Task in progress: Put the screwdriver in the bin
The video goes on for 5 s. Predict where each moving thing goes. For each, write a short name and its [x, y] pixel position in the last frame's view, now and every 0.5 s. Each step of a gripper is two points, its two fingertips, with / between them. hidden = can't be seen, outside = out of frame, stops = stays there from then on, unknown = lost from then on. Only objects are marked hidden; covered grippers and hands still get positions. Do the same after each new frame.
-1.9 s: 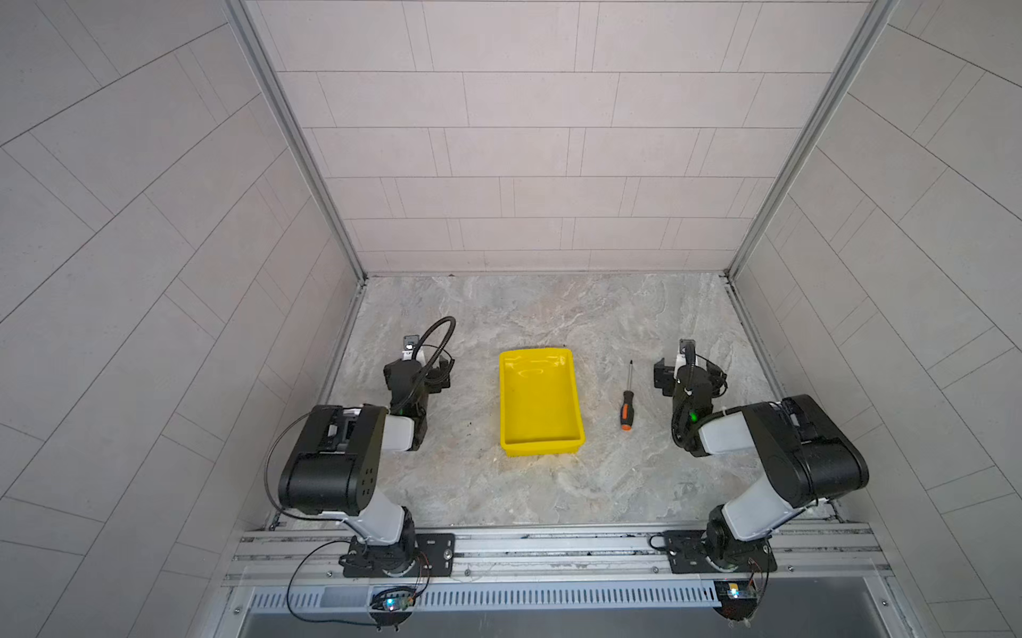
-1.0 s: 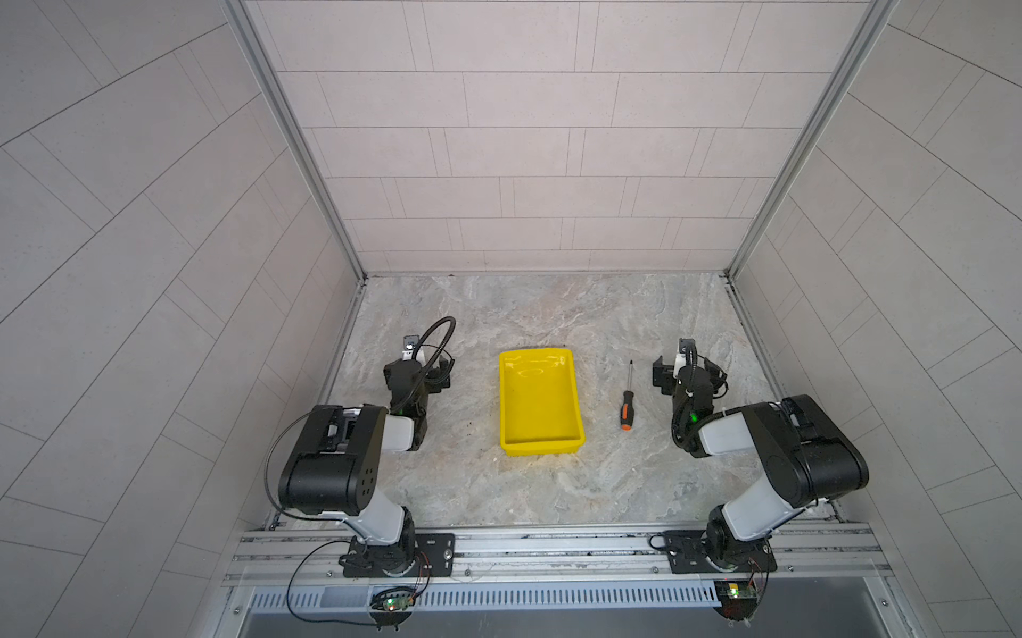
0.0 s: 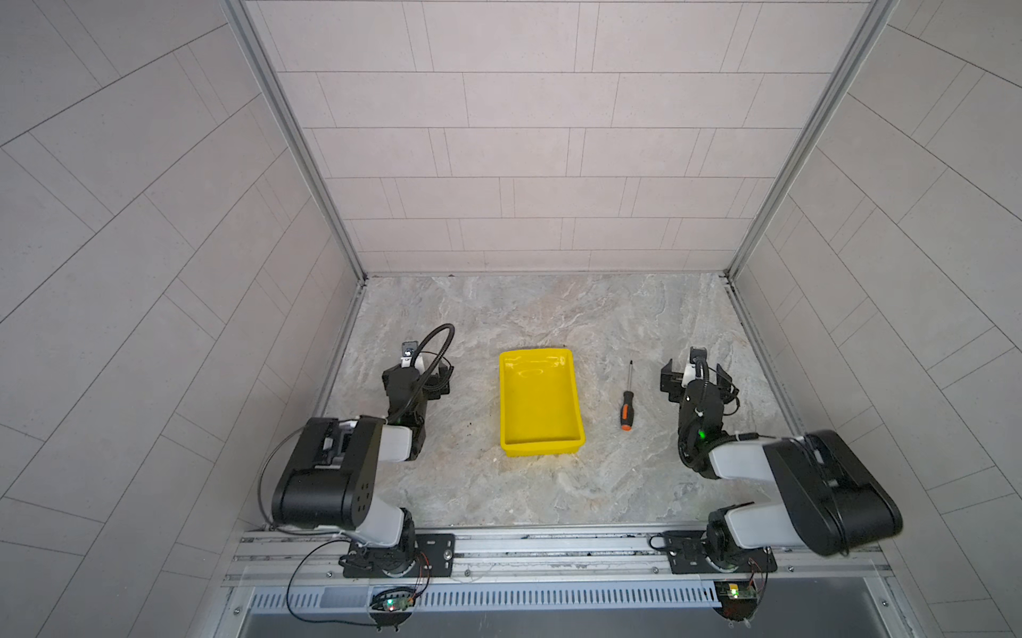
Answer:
left gripper: [394, 368]/[450, 365] [383, 349]/[436, 343] [388, 393]/[432, 395] [400, 415]/[445, 410] stops
right gripper: [671, 359]/[720, 365] [725, 352]/[771, 366] [696, 407]/[737, 413] [663, 409]/[704, 411] [632, 402]/[665, 403] [620, 405]/[647, 405] [619, 410]/[642, 410] [618, 412]/[636, 412] [624, 419]/[639, 419] [605, 410]/[619, 410] [524, 423]/[538, 423]

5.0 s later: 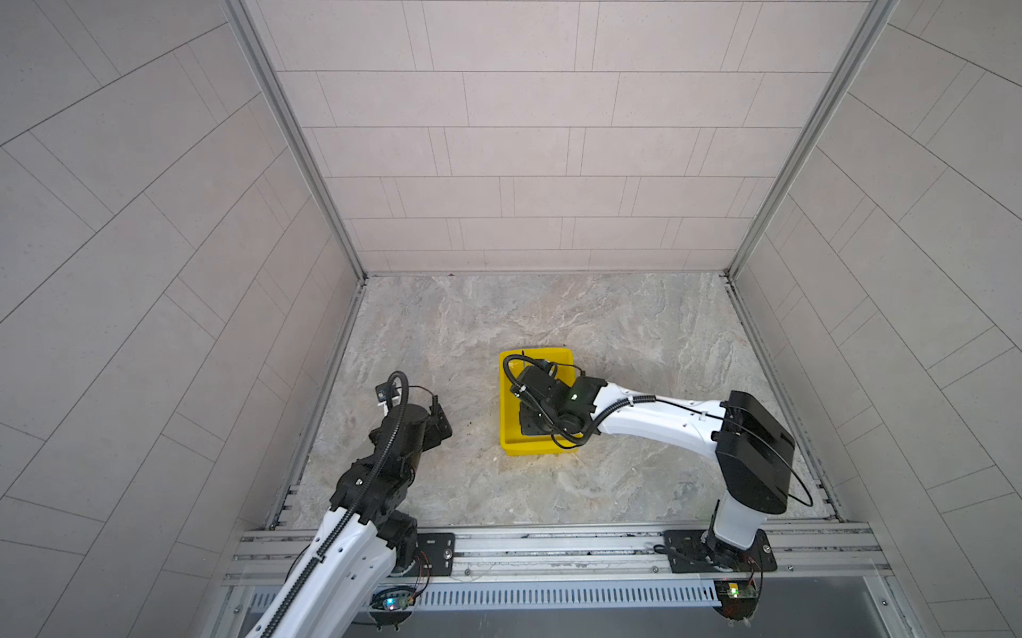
left gripper: [396, 416]/[442, 413] [396, 416]/[442, 413] [396, 416]/[442, 413] [396, 416]/[442, 413] [397, 416]/[443, 413] [398, 416]/[444, 413] [399, 415]/[445, 411] [402, 407]/[448, 401] [404, 402]/[451, 395] [402, 384]/[456, 377] [393, 369]/[451, 360]
right gripper: [524, 423]/[538, 423] [520, 424]/[535, 424] [548, 416]/[572, 416] [621, 397]/[654, 394] [657, 376]/[696, 372] [653, 367]/[695, 362] [657, 363]/[706, 361] [662, 366]/[712, 369] [663, 359]/[713, 365] stops

